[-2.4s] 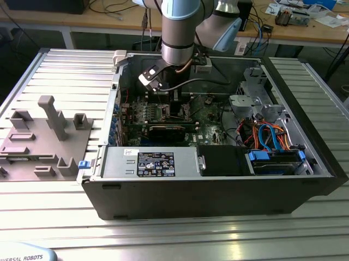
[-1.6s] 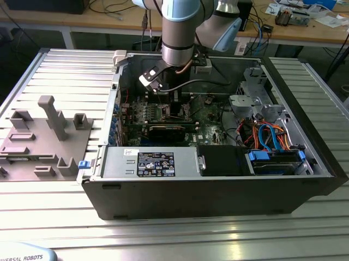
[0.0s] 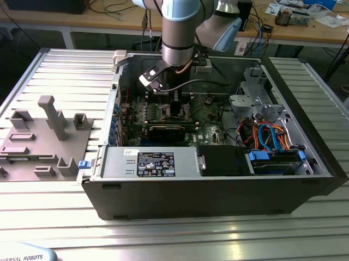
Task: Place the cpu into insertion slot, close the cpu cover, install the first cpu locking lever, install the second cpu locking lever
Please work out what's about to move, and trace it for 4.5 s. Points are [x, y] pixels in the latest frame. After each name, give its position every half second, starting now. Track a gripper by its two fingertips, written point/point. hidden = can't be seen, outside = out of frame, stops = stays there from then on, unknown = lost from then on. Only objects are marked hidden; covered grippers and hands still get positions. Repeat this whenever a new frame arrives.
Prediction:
gripper: [173, 118]/[173, 106] [174, 117]/[173, 106] [174, 117]/[173, 105] [174, 115]/[173, 104] [174, 115]/[173, 103] [174, 113]/[173, 106] [174, 111]/[173, 109] [174, 110]/[174, 109] [174, 108]/[174, 108] [175, 106]/[175, 106]

